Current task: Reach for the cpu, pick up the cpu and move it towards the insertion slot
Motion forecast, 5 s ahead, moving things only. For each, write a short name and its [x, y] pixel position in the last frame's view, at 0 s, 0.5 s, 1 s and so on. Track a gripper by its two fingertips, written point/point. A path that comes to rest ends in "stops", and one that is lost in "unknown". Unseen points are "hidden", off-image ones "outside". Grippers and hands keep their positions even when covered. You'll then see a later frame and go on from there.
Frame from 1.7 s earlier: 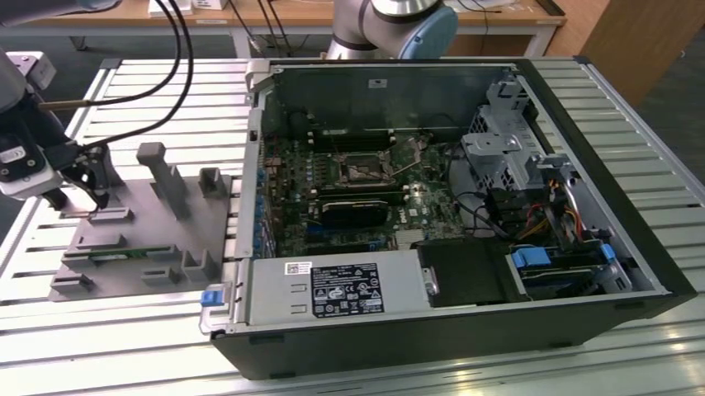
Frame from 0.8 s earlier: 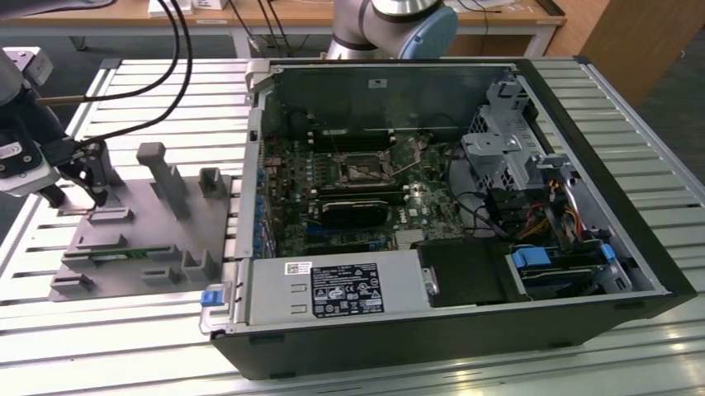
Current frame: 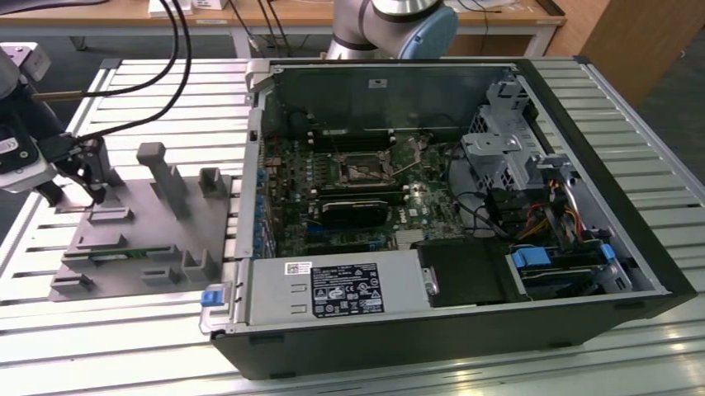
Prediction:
silver square CPU: [73, 198] [70, 196] [68, 193] [66, 190] [64, 187] [62, 184] [60, 181] [58, 177] [55, 174] [52, 172] [48, 168]
black two-finger gripper: [55, 200]/[99, 198] [52, 198]/[97, 196] [49, 195]/[94, 193] [46, 191]/[91, 189] [44, 189]/[89, 186] [41, 186]/[87, 184] [39, 183]/[85, 181] [36, 180]/[83, 178] [33, 178]/[81, 175] [30, 175]/[79, 173] [26, 171]/[76, 169]

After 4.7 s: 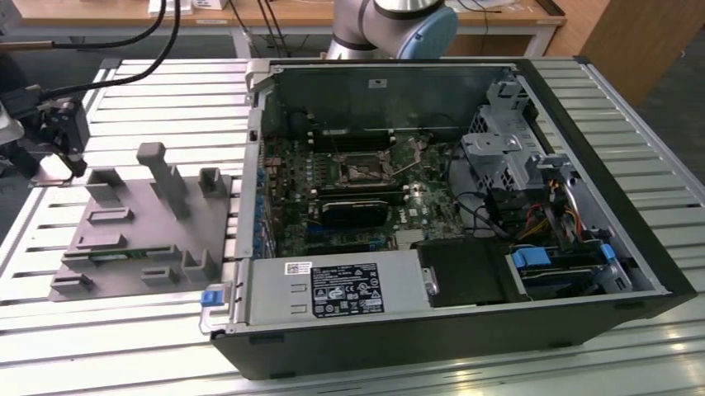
silver square CPU: [51, 171] [47, 166] [43, 162] [39, 157] [34, 153] [30, 147] [26, 141] [19, 133] [13, 125] [8, 119] [4, 111]
black two-finger gripper: [29, 174]/[78, 172] [24, 169]/[75, 167] [19, 165]/[72, 162] [15, 160]/[69, 158] [10, 155]/[65, 153] [5, 150]/[61, 147] [1, 144]/[57, 142] [0, 137]/[51, 134] [0, 129]/[45, 126] [0, 121]/[39, 118] [0, 113]/[33, 110]

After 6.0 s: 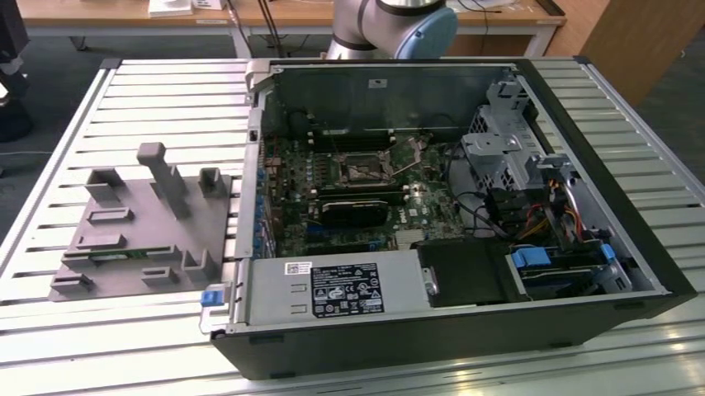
silver square CPU: [0, 93] hidden hidden hidden [5, 76] [15, 76] [25, 76] [33, 76] [39, 75] [44, 75] [49, 75]
black two-finger gripper: [0, 96]/[21, 92] [0, 86]/[14, 83] [0, 80]/[14, 78] [0, 80]/[25, 78] [0, 80]/[37, 78] [0, 80]/[50, 78] [3, 80]/[60, 77] [8, 79]/[68, 77] [14, 79]/[73, 77] [20, 79]/[78, 77] [25, 79]/[83, 77]

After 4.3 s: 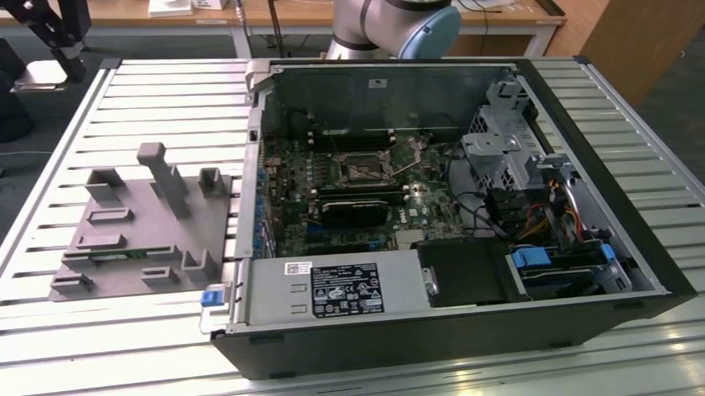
silver square CPU: [42, 75] [47, 75] [52, 75] [57, 75] [64, 75] [70, 75] [76, 75] [83, 75] [90, 74] [97, 74] [104, 74]
black two-finger gripper: [18, 79]/[76, 77] [23, 79]/[81, 77] [28, 78]/[86, 77] [33, 78]/[91, 77] [39, 78]/[97, 77] [46, 78]/[103, 77] [52, 78]/[109, 77] [59, 78]/[115, 77] [66, 78]/[122, 77] [73, 78]/[129, 77] [80, 78]/[135, 77]

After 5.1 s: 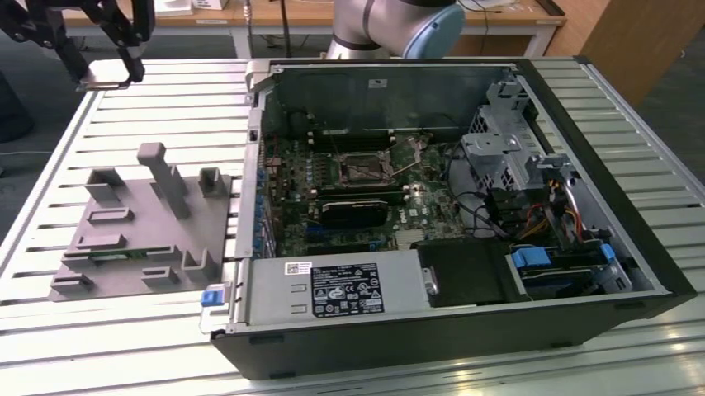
silver square CPU: [106, 74] [112, 74] [118, 74] [127, 74] [136, 74] [145, 74] [155, 73] [168, 73] [181, 72] [196, 72] [209, 72]
black two-finger gripper: [81, 78]/[137, 77] [88, 78]/[143, 76] [94, 78]/[149, 76] [102, 78]/[157, 76] [111, 78]/[166, 76] [120, 77]/[175, 76] [131, 77]/[185, 76] [143, 77]/[197, 75] [157, 77]/[210, 75] [171, 76]/[223, 74] [185, 75]/[237, 74]

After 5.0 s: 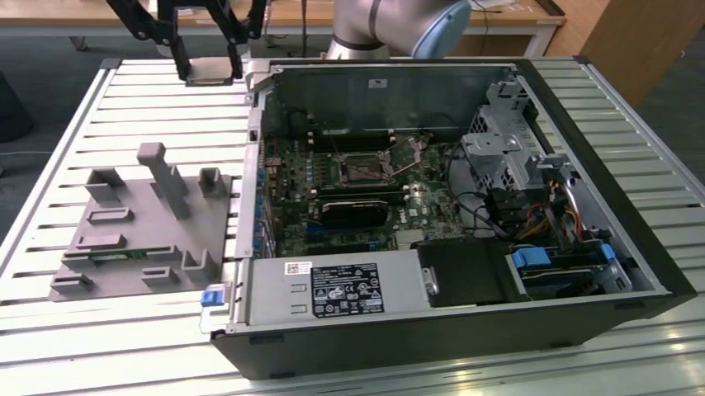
silver square CPU: [209, 72] [222, 71] [238, 71] [260, 72] [276, 73] [290, 74] [304, 74] [319, 75] [331, 74] [343, 74] [354, 73]
black two-finger gripper: [185, 75]/[237, 74] [197, 75]/[249, 74] [214, 75]/[265, 74] [236, 76]/[286, 75] [252, 77]/[301, 75] [266, 77]/[315, 76] [280, 78]/[330, 77] [295, 79]/[344, 78] [307, 78]/[356, 77] [319, 78]/[367, 76] [331, 77]/[378, 76]

